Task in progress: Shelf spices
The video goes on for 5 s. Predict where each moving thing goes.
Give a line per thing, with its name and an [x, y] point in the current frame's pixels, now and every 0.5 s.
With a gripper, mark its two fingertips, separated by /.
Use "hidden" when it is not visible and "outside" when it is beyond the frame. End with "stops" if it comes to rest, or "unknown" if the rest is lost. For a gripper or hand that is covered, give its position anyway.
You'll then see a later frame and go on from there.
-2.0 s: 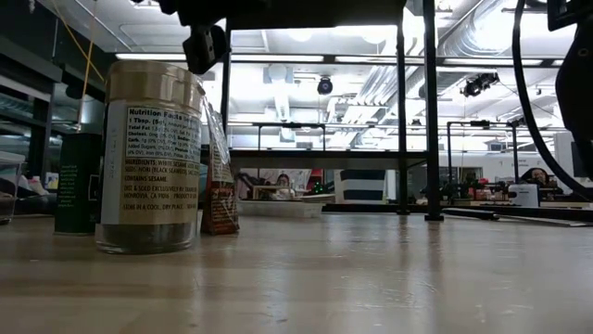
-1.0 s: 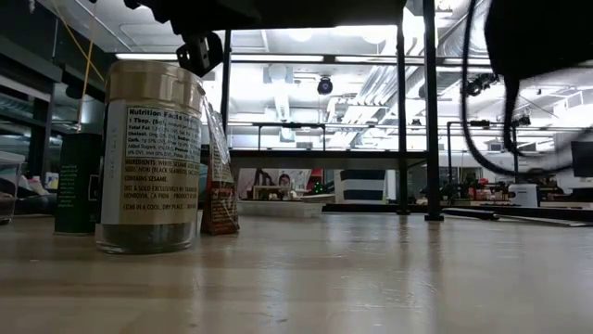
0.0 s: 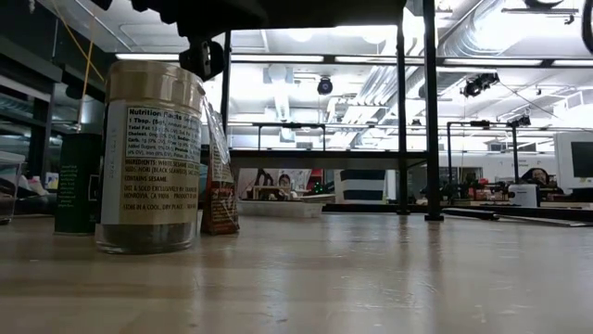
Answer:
robot's left gripper: [264, 24]/[264, 24] [270, 19]/[270, 19] [271, 18]/[271, 18] [270, 20]/[270, 20] [270, 19]/[270, 19] [272, 24]/[272, 24] [272, 25]/[272, 25] outside outside outside outside
robot's right gripper: outside outside outside outside outside outside outside outside outside outside/[586, 160] outside

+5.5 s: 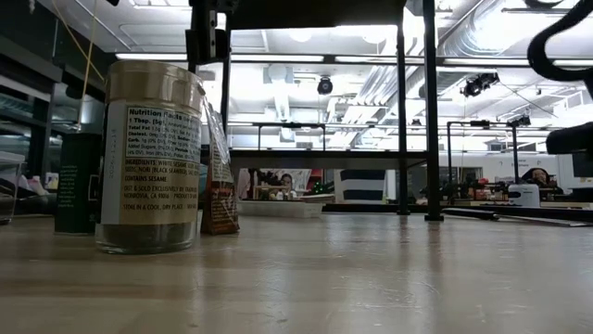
spice bottle with green and blue label: hidden hidden [518, 232] [532, 231] [528, 230] [478, 110] [435, 3] hidden hidden hidden hidden
robot's right gripper: outside outside [465, 78]/[526, 146] [427, 166]/[543, 224] [416, 238]/[536, 284] [400, 137]/[439, 159] outside outside outside outside outside

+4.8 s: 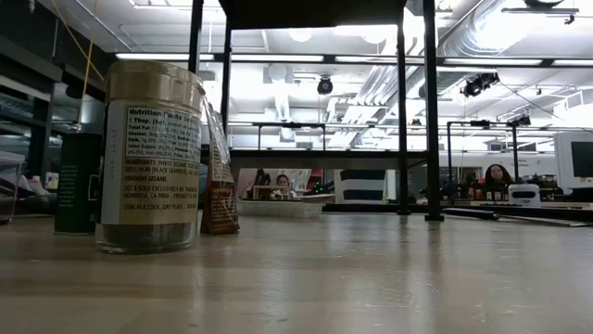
spice bottle with green and blue label: hidden hidden hidden hidden hidden hidden hidden hidden [574, 94] [591, 149] [591, 158]
robot's right gripper: outside outside outside outside outside outside outside outside [585, 81]/outside [581, 99]/[591, 114] [586, 99]/outside

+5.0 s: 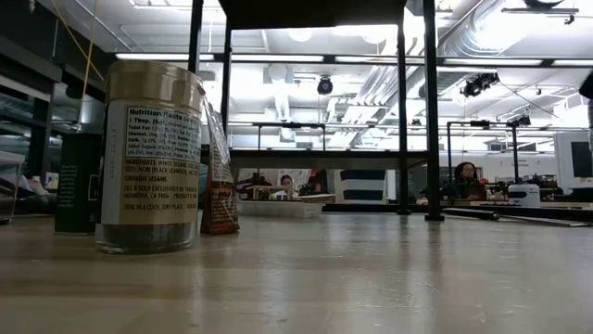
robot's left gripper: outside outside [155, 9]/outside [138, 1]/outside [158, 3]/outside [192, 17]/outside [205, 20]/outside [196, 24]/outside [203, 15]/outside [202, 8]/outside outside
robot's right gripper: [586, 99]/outside [535, 0]/[557, 44] outside/[405, 0] outside/[360, 25] outside/[347, 30] [325, 13]/[341, 42] [327, 24]/[344, 53] [322, 17]/[343, 52] [319, 15]/[342, 51] [320, 12]/[340, 49] [329, 22]/[348, 58]

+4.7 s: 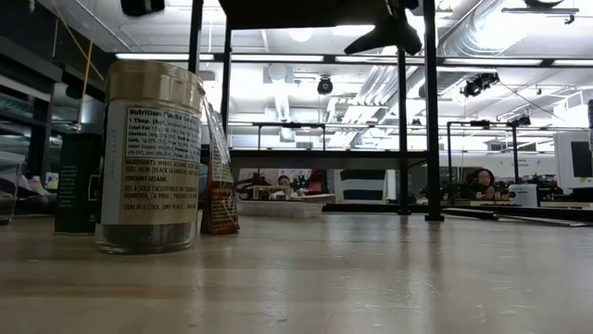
glass furikake jar with tan lid: [150, 157] [150, 157] [150, 157] [150, 157] [150, 157] [150, 157] [148, 156] [147, 156] [147, 156] [167, 136] [213, 102]
robot's left gripper: outside outside outside outside [164, 62]/outside [174, 73]/[134, 8] [169, 93]/[110, 41] [178, 112]/[126, 76] [187, 131]/[132, 104] [188, 131]/[157, 116] [263, 21]/outside
robot's right gripper: [324, 18]/[344, 53] [330, 23]/[348, 58] [329, 23]/[349, 59] [329, 24]/[349, 59] [333, 30]/[352, 63] [336, 37]/[355, 68] [336, 59]/[357, 86] [336, 59]/[357, 87] [338, 61]/[359, 88] [338, 60]/[359, 88] [342, 21]/[360, 54]

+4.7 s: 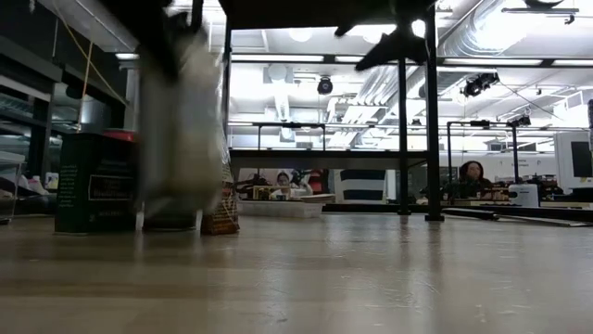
glass furikake jar with tan lid: [181, 122] [235, 88] [244, 96] [240, 119] stops
robot's left gripper: [201, 103]/[183, 83] [253, 56]/[273, 44] [235, 86]/[256, 83] [232, 106]/[255, 107] [230, 102]/[261, 103] [249, 69]/[278, 65] [277, 51]/[294, 45] [313, 75]/[313, 75] [288, 107]/[288, 107] [285, 125]/[285, 125] [272, 130]/[272, 130]
robot's right gripper: [336, 40]/[355, 72] [342, 22]/[361, 54] [342, 22]/[361, 54] [342, 20]/[361, 54] [342, 20]/[361, 54] [342, 20]/[361, 53] [345, 13]/[362, 47] outside/[382, 10] outside/[382, 9] outside/[379, 3] outside/[379, 4]

